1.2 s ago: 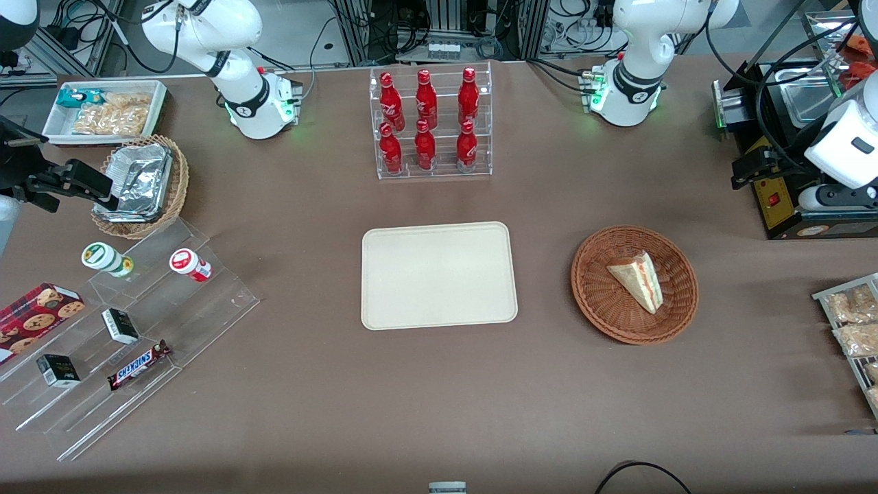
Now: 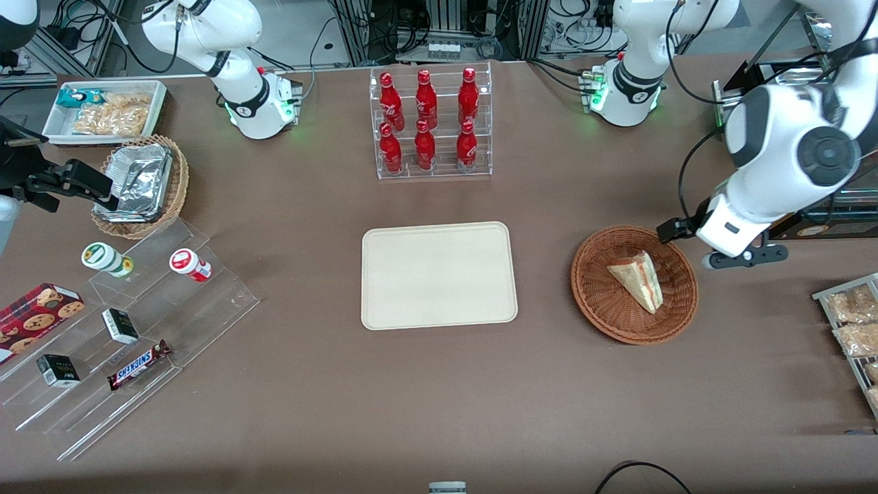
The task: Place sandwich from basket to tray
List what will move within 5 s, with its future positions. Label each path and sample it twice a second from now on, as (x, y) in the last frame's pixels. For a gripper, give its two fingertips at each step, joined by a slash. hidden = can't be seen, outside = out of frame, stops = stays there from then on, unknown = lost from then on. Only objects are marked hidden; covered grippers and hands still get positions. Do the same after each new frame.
triangular sandwich: (638, 280) (638, 280) (638, 280) (638, 280) (638, 281) (629, 285) (574, 283) (517, 281) (461, 279) (442, 274) (441, 273)
gripper: (665, 239)/(708, 233) (640, 252)/(675, 237) (629, 272)/(655, 248) (626, 277)/(650, 252) (630, 275)/(641, 261) (628, 272)/(635, 266) (565, 257)/(571, 255) (489, 258)/(494, 257) (447, 256)/(452, 254) (438, 255)/(443, 253) (428, 258)/(450, 251)

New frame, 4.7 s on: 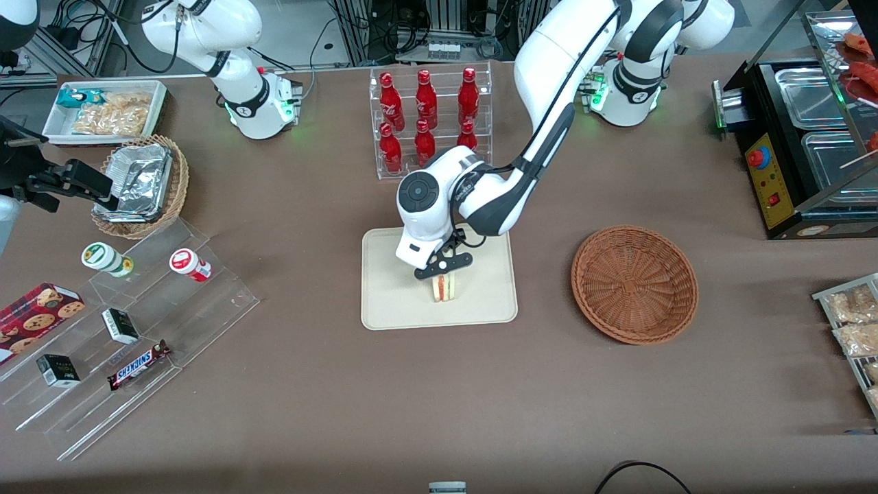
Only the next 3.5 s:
gripper: (437, 255)/(444, 253) (421, 259)/(451, 250) (438, 259)/(476, 245) (520, 252)/(562, 241) (618, 237)/(665, 235) (684, 219)/(734, 220) (708, 198)/(763, 200) (733, 193)/(790, 193)

